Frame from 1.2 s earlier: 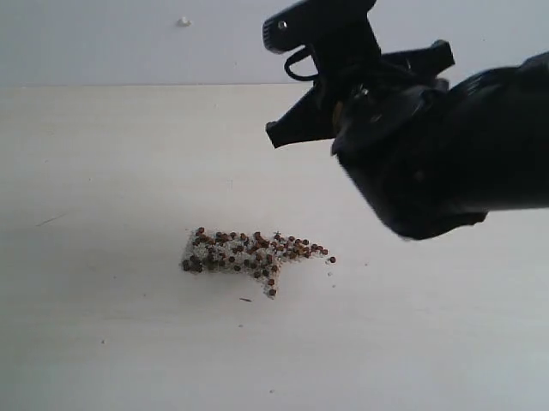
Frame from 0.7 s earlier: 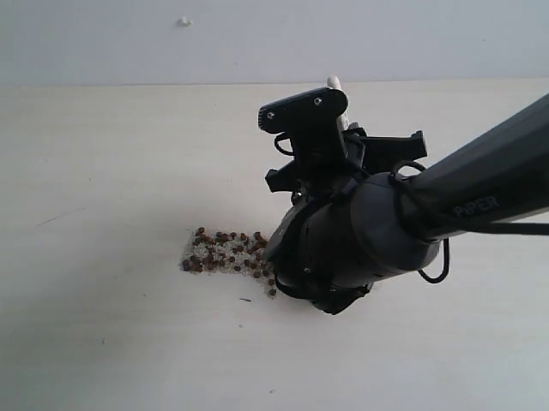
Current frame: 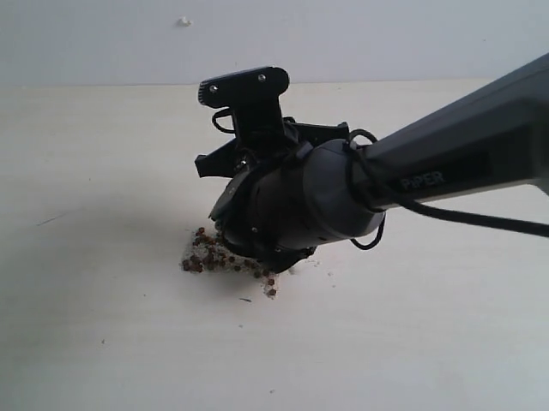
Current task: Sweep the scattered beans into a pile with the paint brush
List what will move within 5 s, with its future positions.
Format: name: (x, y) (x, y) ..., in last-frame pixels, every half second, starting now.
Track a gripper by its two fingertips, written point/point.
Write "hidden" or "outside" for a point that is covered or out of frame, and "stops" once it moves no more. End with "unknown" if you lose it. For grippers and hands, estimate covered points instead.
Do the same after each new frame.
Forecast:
wooden-handled paint brush: (287, 207) (289, 206) (290, 206) (275, 186) (257, 163) (266, 214) (268, 210) hidden hidden hidden (302, 176)
robot's right gripper: (267, 129)/(276, 127) (254, 63)/(264, 59) (283, 125)/(292, 122) (247, 125)/(255, 122) (233, 109)/(241, 103) (239, 155)/(247, 150) (249, 157)/(256, 151) (233, 167)/(240, 163) (213, 134)/(222, 129) (196, 199)/(204, 192) (277, 109)/(285, 103)

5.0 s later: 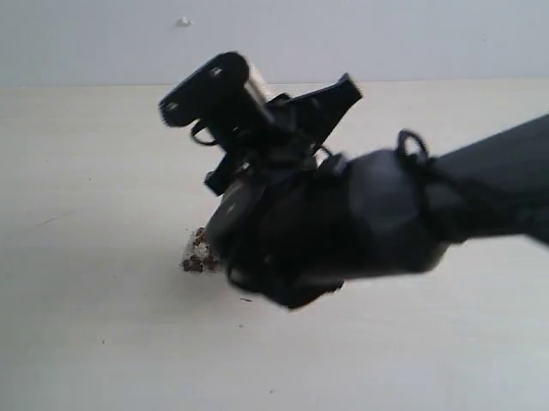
wooden-handled paint brush: (302, 176) (386, 229) (394, 248) (391, 270) (383, 271) stops
robot's right gripper: (277, 109)/(285, 103) (334, 179)/(342, 178) (339, 204)/(347, 204) (337, 203)/(358, 204) (411, 103)/(413, 103) (540, 152)/(540, 152) outside outside outside stops

